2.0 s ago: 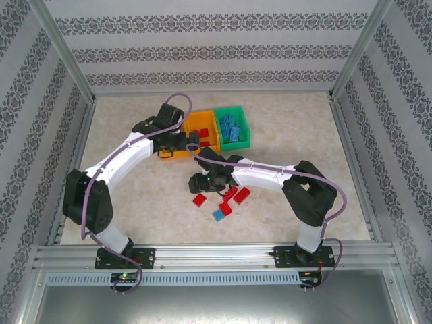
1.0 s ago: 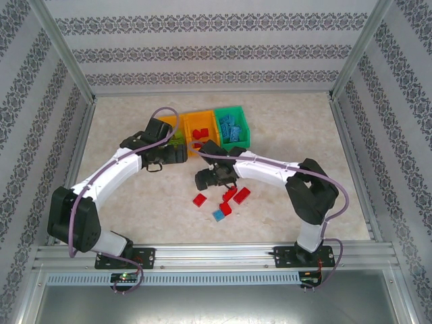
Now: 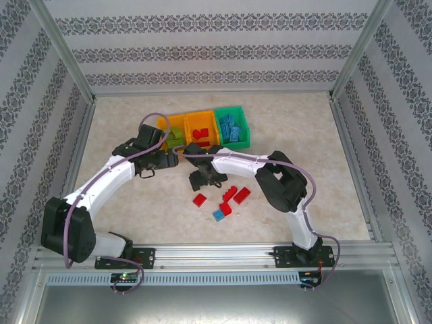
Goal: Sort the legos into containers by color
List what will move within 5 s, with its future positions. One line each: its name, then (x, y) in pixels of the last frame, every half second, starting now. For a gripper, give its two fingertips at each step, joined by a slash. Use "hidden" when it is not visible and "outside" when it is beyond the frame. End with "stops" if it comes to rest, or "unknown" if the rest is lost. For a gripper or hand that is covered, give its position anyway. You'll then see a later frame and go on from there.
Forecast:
robot's left gripper: (148, 163)/(172, 159) (144, 168)/(168, 164) (141, 174)/(165, 171) (139, 184)/(163, 181) (139, 185)/(163, 182) (140, 186)/(164, 183) (157, 187)/(180, 190) (178, 193)/(196, 204) (191, 196)/(204, 207) (194, 197)/(202, 204) (198, 185)/(204, 189)
robot's right gripper: (199, 186)/(218, 180) (201, 184)/(215, 179) (190, 161)/(204, 160) (168, 133)/(180, 136) (167, 131)/(180, 137) (165, 129)/(180, 136) (166, 124)/(183, 130) (204, 128)/(221, 135) (241, 133)/(257, 144) (256, 142)/(273, 154) (259, 149)/(276, 160)

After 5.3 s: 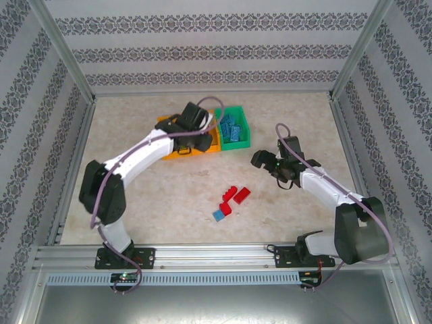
robot's left gripper: (201, 141)/(207, 143) (201, 137)/(207, 138) (201, 137)/(207, 137) (201, 136)/(208, 137) (195, 135)/(215, 136) (189, 139)/(210, 141) (184, 149)/(205, 150) (181, 151)/(202, 153) (179, 150)/(200, 151) (176, 153)/(198, 155) (173, 155)/(195, 157)
robot's right gripper: (255, 161)/(273, 171) (254, 170)/(273, 179) (255, 174)/(274, 182) (255, 174)/(275, 183) (247, 180)/(268, 184) (239, 196)/(260, 195) (234, 199)/(254, 196) (232, 196)/(250, 195) (237, 196)/(249, 196) (237, 198)/(252, 197) (238, 196)/(245, 196)

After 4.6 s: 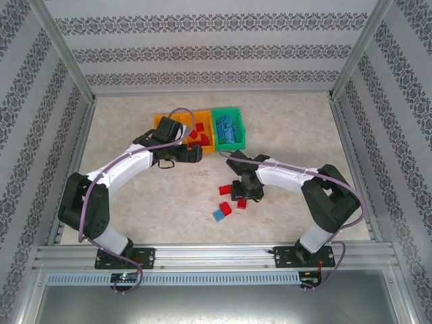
long red lego brick: (242, 200) (240, 186) (210, 139) (202, 134) (199, 135) stops
long red lego brick: (227, 190) (227, 188) (227, 188) (227, 188) (227, 188) hidden hidden hidden hidden (192, 137) (192, 137)
square blue lego brick: (218, 215) (218, 215) (218, 215) (218, 215) (218, 215) (218, 215) (218, 215) (218, 215) (218, 215) (218, 215) (211, 221)
robot's left gripper: (176, 153)/(198, 155) (173, 156)/(195, 159) (170, 170)/(192, 175) (183, 176)/(203, 185) (212, 178)/(228, 192) (223, 183)/(231, 193) (222, 182)/(225, 186) (201, 124)/(206, 125) (195, 130)/(201, 131) (187, 129)/(208, 131) (184, 130)/(205, 131)
robot's right gripper: (237, 199)/(250, 198) (236, 186)/(243, 186) (206, 132)/(212, 133) (194, 124)/(209, 128) (202, 124)/(219, 130) (241, 133)/(258, 141) (254, 155)/(272, 162) (239, 186)/(258, 187) (221, 206)/(239, 201) (221, 209)/(235, 205) (223, 210)/(231, 207)

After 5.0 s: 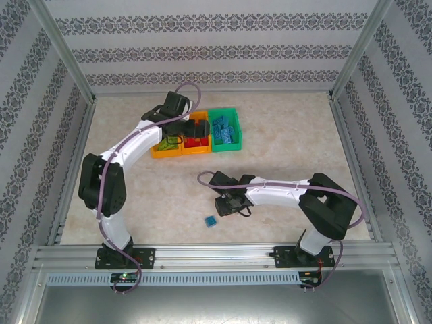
square blue lego brick: (211, 221) (206, 224) (206, 224) (206, 224) (206, 224) hidden (207, 224) (210, 216) hidden (218, 130) hidden
robot's left gripper: (184, 130)/(205, 131) (176, 145)/(198, 145) (164, 163)/(187, 163) (179, 191)/(201, 198) (189, 205)/(211, 215) (195, 222)/(218, 226) (199, 225)/(215, 224) (204, 223)/(212, 223) (216, 154)/(223, 154) (215, 124)/(222, 123) (210, 123)/(231, 121)
robot's right gripper: (223, 210)/(231, 207) (220, 198)/(227, 196) (204, 137)/(210, 139) (195, 122)/(203, 124) (189, 120)/(202, 125) (191, 118)/(204, 123) (215, 114)/(229, 120) (244, 125)/(258, 131) (258, 153)/(274, 158) (265, 165)/(286, 170) (274, 160)/(298, 162)

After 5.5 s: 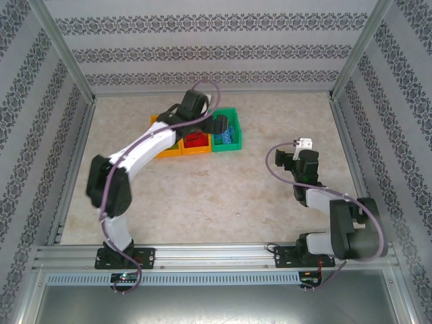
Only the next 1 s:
robot's left gripper: (200, 120)/(222, 123) (140, 153)/(164, 158) (127, 153)/(151, 154)

